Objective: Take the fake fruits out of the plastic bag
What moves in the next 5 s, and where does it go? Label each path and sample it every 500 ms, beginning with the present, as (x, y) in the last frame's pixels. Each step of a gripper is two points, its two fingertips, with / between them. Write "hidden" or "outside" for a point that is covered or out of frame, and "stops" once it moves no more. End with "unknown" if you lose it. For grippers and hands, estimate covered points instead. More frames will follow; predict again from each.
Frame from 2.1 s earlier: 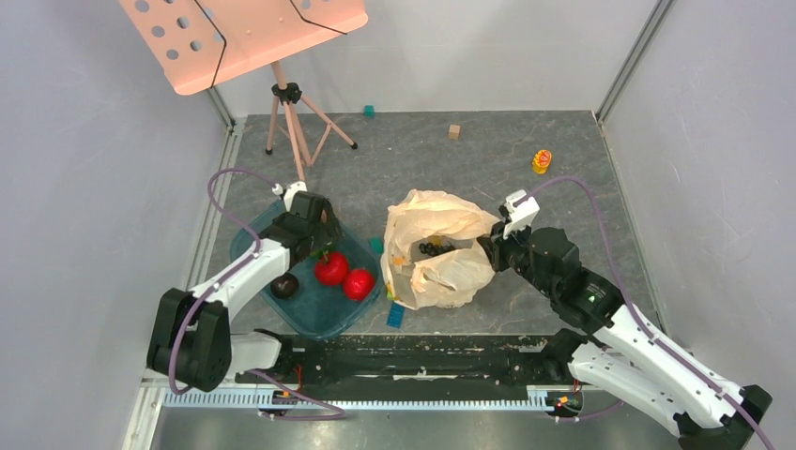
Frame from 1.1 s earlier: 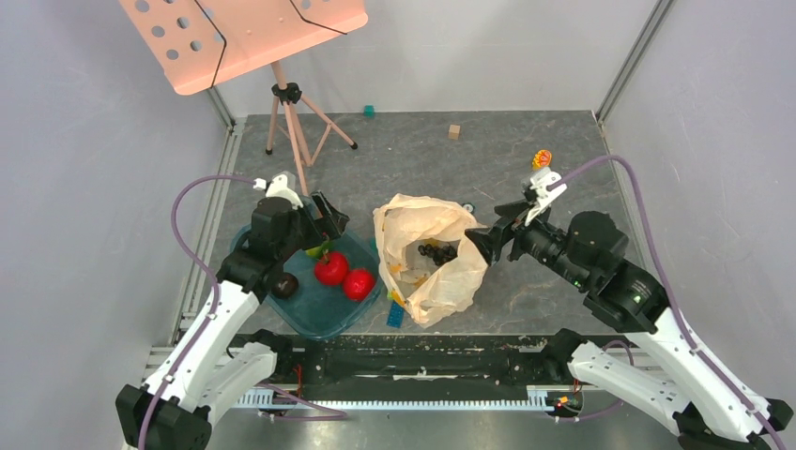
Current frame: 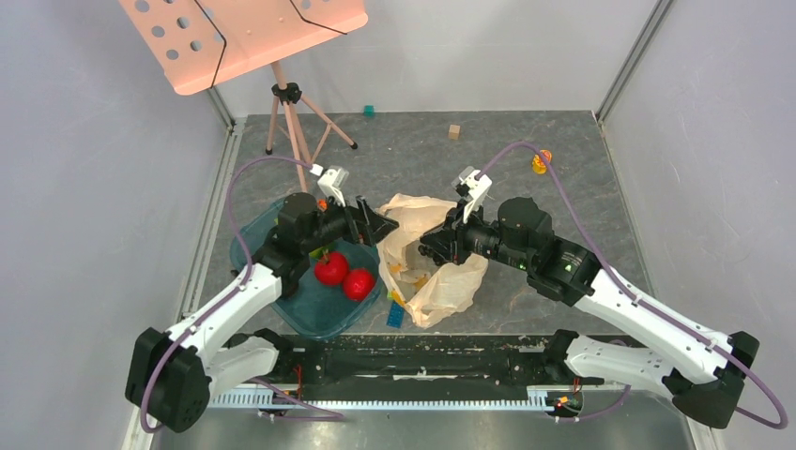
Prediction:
peach plastic bag: (430, 257) (430, 259) (445, 265) (454, 276) (460, 279) (462, 278) (458, 269) (462, 267) (476, 269) (479, 267) (470, 264)
bunch of dark grapes: (438, 254) hidden (439, 259) (450, 266) (465, 266) (469, 265) (463, 262) (467, 261) (480, 261) stops
robot's left gripper: (374, 216)/(396, 222) (395, 227)/(395, 227) (395, 226)/(395, 226) (403, 253)/(403, 253) (405, 266)/(405, 266) (414, 273)/(414, 273) (415, 263)/(415, 263) (423, 266)/(423, 266) (433, 265)/(433, 265) stops
robot's right gripper: (420, 238)/(423, 236) (403, 257)/(404, 256) (449, 291)/(449, 291) (468, 297)/(468, 296) (482, 290)/(482, 290) (467, 274)/(467, 274) (467, 258)/(468, 258) (466, 257)/(466, 257) (491, 260)/(492, 260) (501, 252)/(502, 252) (464, 252)/(465, 253)

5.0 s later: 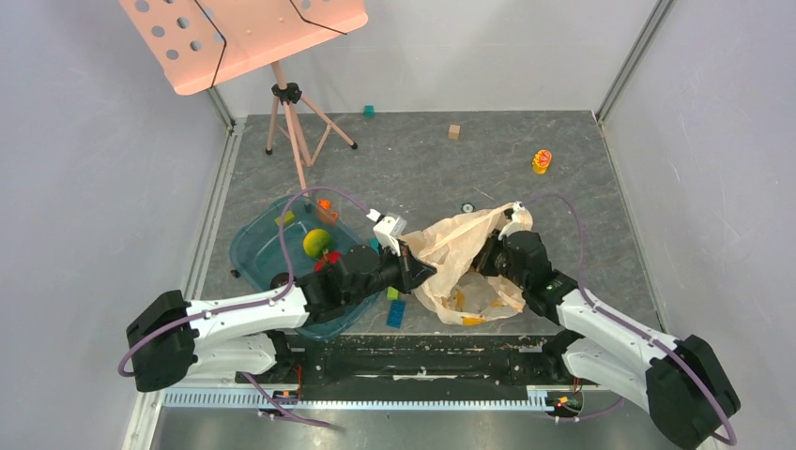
peach plastic bag: (470, 265) (474, 256) (481, 261) (485, 264) (485, 264) (484, 263) (486, 263) (490, 262) (495, 261) stops
robot's left gripper: (435, 268)/(435, 268) (436, 266)/(436, 266) (439, 262)/(439, 262) (437, 262)/(437, 262) (436, 261)/(436, 261) (435, 261)/(435, 261) (433, 261)/(433, 261) (439, 272)/(439, 272) (445, 272)/(445, 272) (445, 272)/(445, 272) (422, 252)/(449, 263)
robot's right gripper: (465, 252)/(466, 253) (475, 239)/(478, 239) (466, 266)/(476, 265) (459, 271)/(470, 264) (463, 273)/(464, 272) (470, 271)/(470, 271) (478, 250)/(478, 250) (493, 244)/(493, 244) (495, 244)/(497, 245) (488, 242)/(496, 247) (483, 234)/(491, 238)

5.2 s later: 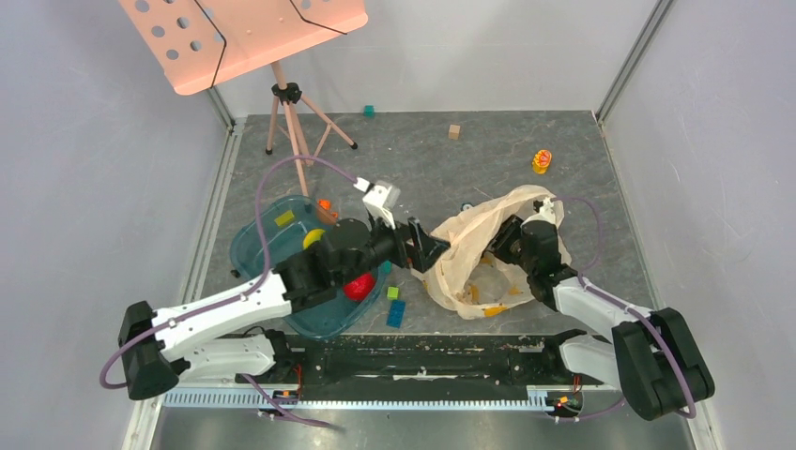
peach plastic bag: (491, 255) (488, 253) (489, 252) (488, 252) (493, 251) (507, 254) (518, 258) (527, 261) (530, 260) (539, 256) (515, 258)
robot's left gripper: (419, 229)/(447, 241) (438, 180)/(465, 184) (459, 211)/(483, 217) (467, 234)/(477, 237) (474, 242)/(474, 242) (492, 225)/(492, 225) (490, 230)/(490, 230) (485, 251)/(492, 254) (490, 247)/(490, 247) (516, 223)/(516, 223) (481, 255)/(481, 255)
robot's right gripper: (480, 235)/(488, 239) (478, 240)/(487, 245) (479, 237)/(489, 243) (480, 238)/(489, 243) (481, 241)/(491, 247) (484, 242)/(495, 247) (490, 232)/(507, 238) (494, 233)/(515, 238) (491, 235)/(511, 239) (501, 232)/(525, 235) (497, 248)/(522, 252)

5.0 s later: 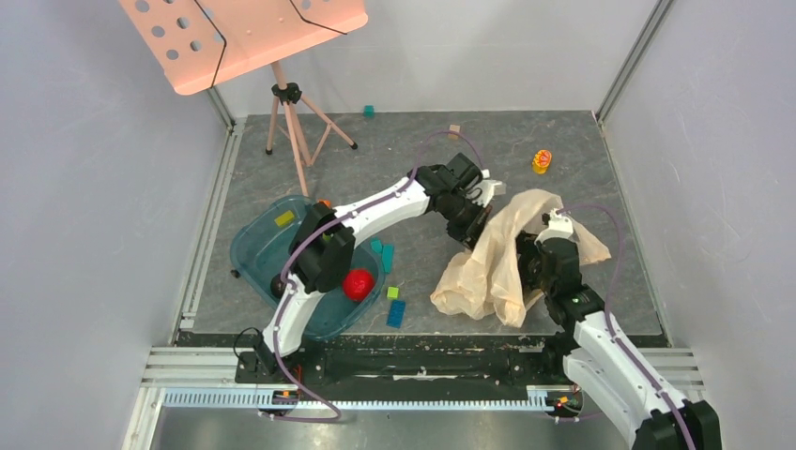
peach plastic bag: (514, 259) (501, 240) (513, 259) (510, 263) (506, 259) (507, 260) (508, 262) (508, 260) (508, 254) (504, 259) (501, 250)
bunch of dark grapes: hidden (519, 271) hidden hidden (529, 273) (530, 275) (531, 277) (534, 273) (539, 258) (547, 252) (544, 252)
robot's left gripper: (480, 253)/(480, 253) (471, 243)/(471, 243) (484, 270)/(484, 270) (467, 255)/(467, 255) (465, 254)/(465, 254) (465, 254)/(465, 254) (465, 254)/(465, 254) (465, 253)/(465, 253) (465, 253)/(465, 253) (459, 254)/(459, 254) (459, 252)/(459, 252)
robot's right gripper: (498, 249)/(523, 253) (513, 242)/(539, 249) (526, 246)/(544, 256) (527, 251)/(550, 265) (532, 253)/(547, 263) (538, 263)/(551, 273) (540, 269)/(549, 277) (544, 263)/(544, 263) (553, 241)/(554, 241) (589, 189)/(589, 189) (566, 239)/(566, 239)

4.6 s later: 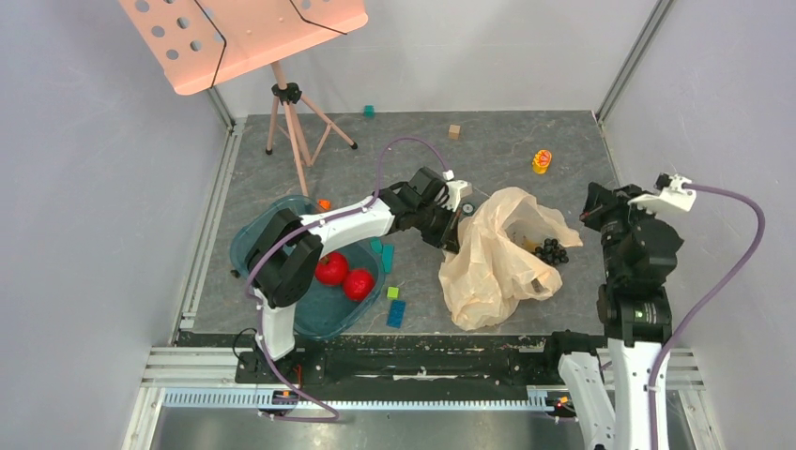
peach plastic bag: (504, 259) (499, 246) (487, 224) (484, 218) stops
bunch of dark grapes: (547, 252) (542, 252) (526, 247) (517, 240) (511, 235) (512, 235) (512, 235) (512, 235) (512, 235) (526, 232) (539, 206)
robot's left gripper: (459, 252)/(459, 252) (457, 252)/(457, 252) (449, 189)/(449, 189) (455, 193)/(455, 193) (452, 200)/(452, 200) (455, 202)/(455, 202) (456, 203)/(456, 203) (456, 203)/(456, 203) (456, 204)/(456, 204) (453, 210)/(453, 210) (450, 216)/(450, 216)
robot's right gripper: (593, 183)/(594, 183) (572, 243)/(572, 244) (584, 243)/(586, 246) (550, 255)/(556, 263) (541, 246)/(547, 259) (540, 236)/(542, 251) (538, 232)/(538, 247) (538, 229)/(538, 241) (537, 236)/(537, 238) (550, 223)/(550, 223) (560, 190)/(560, 190)

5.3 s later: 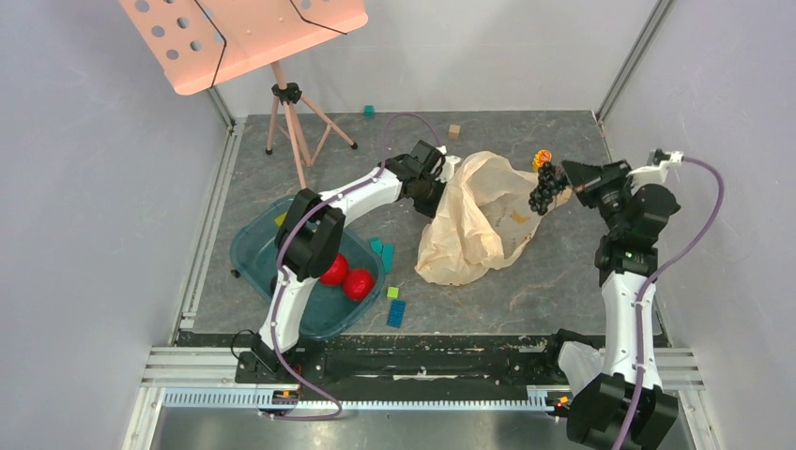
peach plastic bag: (483, 219) (496, 225) (505, 227) stops
bunch of dark grapes: (546, 188) (533, 146) (478, 128) (398, 195) (331, 258) (330, 289) (322, 304) (312, 309) stops
robot's left gripper: (446, 222)/(446, 222) (431, 200)/(457, 211) (370, 154)/(404, 161) (256, 186)/(297, 185) (223, 198)/(266, 194) (226, 201)/(270, 196) (234, 205)/(277, 201) (235, 205)/(278, 201) (254, 207)/(297, 205) (300, 218)/(337, 221) (307, 247)/(342, 251)
robot's right gripper: (565, 162)/(565, 162) (585, 104)/(586, 104) (488, 93)/(488, 93) (373, 161)/(373, 161) (315, 242)/(315, 242) (325, 271)/(325, 271) (310, 285)/(311, 285) (288, 288)/(296, 278) (353, 230)/(374, 217) (441, 217)/(475, 208) (495, 239)/(528, 237)

